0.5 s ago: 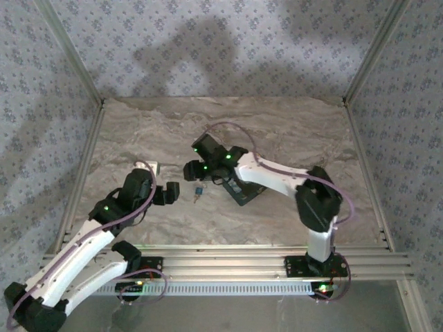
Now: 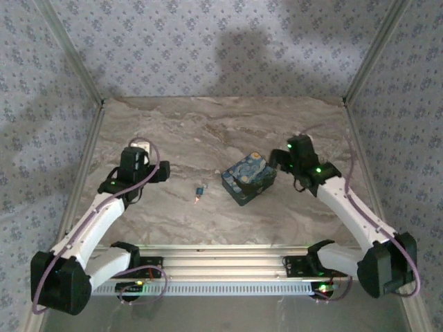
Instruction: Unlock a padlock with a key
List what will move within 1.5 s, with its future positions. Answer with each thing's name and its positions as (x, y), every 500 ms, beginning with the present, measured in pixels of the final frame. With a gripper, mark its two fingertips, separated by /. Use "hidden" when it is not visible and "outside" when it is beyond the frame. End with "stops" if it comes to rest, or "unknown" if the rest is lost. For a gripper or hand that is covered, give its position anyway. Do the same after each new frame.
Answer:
robot's left gripper: (138, 166)/(163, 165) (121, 176)/(145, 172) (123, 165)/(147, 161) (125, 159)/(148, 157)
robot's right gripper: (274, 156)/(300, 161) (301, 164)/(327, 168) (299, 162)/(324, 164) (299, 155)/(323, 156)

